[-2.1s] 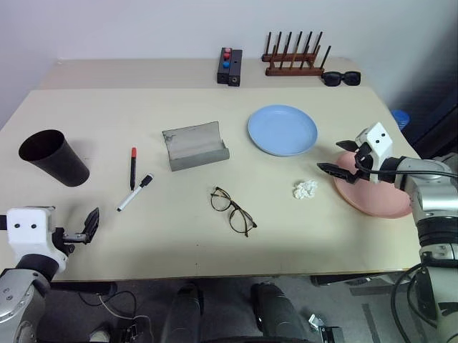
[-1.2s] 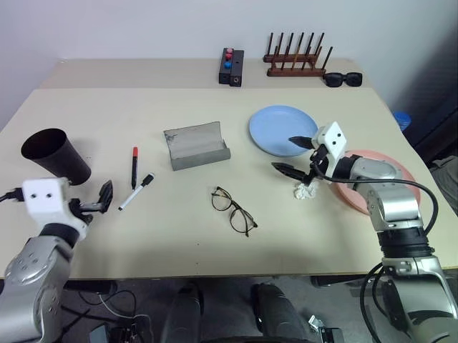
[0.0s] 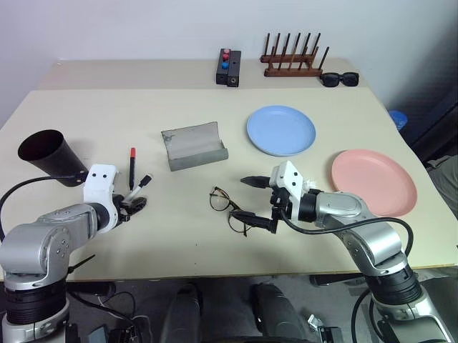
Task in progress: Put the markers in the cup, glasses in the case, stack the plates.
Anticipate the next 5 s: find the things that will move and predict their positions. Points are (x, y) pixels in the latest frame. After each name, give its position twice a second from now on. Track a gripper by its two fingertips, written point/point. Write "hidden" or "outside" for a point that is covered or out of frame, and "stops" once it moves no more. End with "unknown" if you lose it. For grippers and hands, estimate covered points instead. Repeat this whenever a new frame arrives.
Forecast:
white marker with black cap: (135, 192) hidden hidden hidden (13, 109) (16, 114) hidden hidden (63, 156) stops
black marker with red cap: (133, 169) (132, 169) (131, 168) (131, 168) (131, 168) (131, 168) (131, 168) (131, 168) (131, 166) (118, 156) (62, 136)
left gripper: (146, 200)/(125, 196) (90, 162)/(82, 161) (30, 115)/(25, 118) (10, 103)/(7, 108) (26, 120)/(20, 125) (35, 125)/(22, 131) (46, 119)/(17, 130) (128, 147)/(95, 148) (141, 173)/(117, 169) (121, 164)/(115, 164) (71, 145)/(65, 147)
right gripper: (229, 212)/(240, 180) (212, 196)/(225, 162) (190, 175)/(206, 140) (169, 162)/(187, 125) (165, 163)/(183, 125) (165, 164)/(183, 126) (165, 164)/(183, 126) (188, 170)/(204, 133) (213, 192)/(223, 155) (209, 192)/(219, 157) (189, 182)/(203, 146)

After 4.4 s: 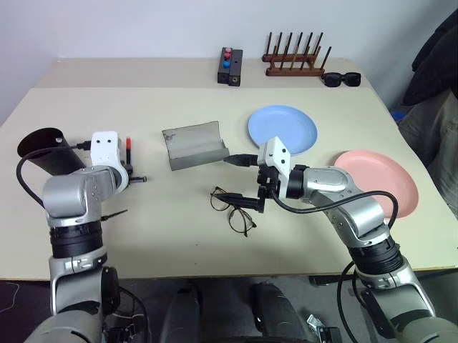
black marker with red cap: (129, 160) (73, 140) (18, 119) hidden hidden hidden (46, 152) stops
grey glasses case: (195, 146) (195, 146) (195, 146) (195, 146) (195, 146) (195, 146) (195, 146) (195, 146) (184, 160) (168, 185) (177, 194)
left gripper: (131, 167)/(125, 167) (81, 149)/(75, 151) (31, 130)/(25, 134) (25, 130)/(15, 134) (32, 134)/(16, 138) (66, 119)/(34, 125) (190, 157)/(171, 140) (200, 167)/(190, 153) (182, 181)/(177, 175) (159, 210)/(155, 202) (167, 217)/(163, 207)
right gripper: (213, 194)/(223, 159) (193, 184)/(206, 148) (174, 174)/(190, 137) (170, 172)/(187, 135) (170, 172)/(187, 135) (185, 178)/(200, 141) (250, 209)/(254, 173) (261, 207)/(270, 173) (257, 203)/(270, 172) (241, 208)/(253, 179) (235, 209)/(248, 184)

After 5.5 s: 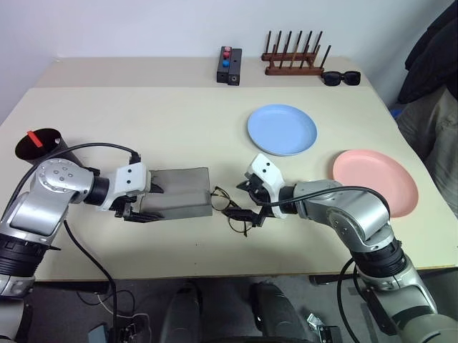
grey glasses case: (176, 194) (175, 195) (175, 196) (175, 197) (174, 197) (172, 198) (171, 198) (173, 198) (175, 198) (174, 205) (175, 211)
round-framed eyeglasses: (233, 211) (235, 208) (238, 198) (223, 185) (188, 182) (177, 191) (173, 201) (172, 203) (172, 203) (172, 203) hidden
left gripper: (164, 217)/(164, 191) (165, 219)/(164, 192) (171, 219)/(166, 192) (157, 210)/(146, 185) (136, 220)/(119, 197) (130, 231)/(112, 211) (131, 233)/(113, 213) (142, 182)/(134, 176) (173, 160)/(169, 158) (179, 182)/(176, 179) (180, 196)/(176, 193)
right gripper: (221, 212)/(236, 186) (229, 207)/(240, 191) (238, 194)/(241, 189) (223, 181)/(226, 177) (188, 177)/(190, 173) (179, 186)/(181, 182) (176, 198)/(183, 186) (192, 192)/(197, 173) (236, 199)/(240, 178) (240, 198)/(245, 177) (244, 190)/(250, 170)

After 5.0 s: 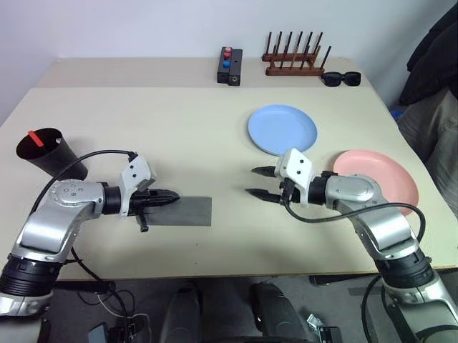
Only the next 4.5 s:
white marker with black cap: (63, 156) (63, 156) (63, 156) (69, 156) (72, 155) (73, 154) (74, 154) (73, 154) (70, 156) (69, 156)
black marker with red cap: (46, 152) (46, 152) (46, 152) (52, 151) (56, 150) (57, 150) (59, 149) (58, 149) (54, 151) (52, 152)
blue plate: (282, 130) (282, 130) (290, 125) (351, 148) (388, 173) (385, 177) (383, 182) (381, 182) stops
crumpled white tissue: hidden (305, 189) (305, 189) (307, 190) (309, 190) (310, 190) (312, 189) (345, 183) (379, 184) hidden
left gripper: (180, 197)/(176, 194) (207, 179)/(204, 176) (213, 185)/(211, 182) (231, 190)/(228, 187) (240, 194)/(237, 191) (238, 198)/(235, 195) (236, 202)/(233, 199) (237, 199)/(234, 195) (214, 188)/(211, 185) (180, 178)/(176, 175)
right gripper: (245, 189)/(250, 170) (273, 164)/(282, 145) (281, 157)/(285, 145) (340, 178)/(346, 170) (365, 197)/(372, 191) (338, 194)/(344, 188) (312, 191)/(316, 186) (339, 184)/(346, 177) (352, 179)/(364, 165) (317, 168)/(333, 150)

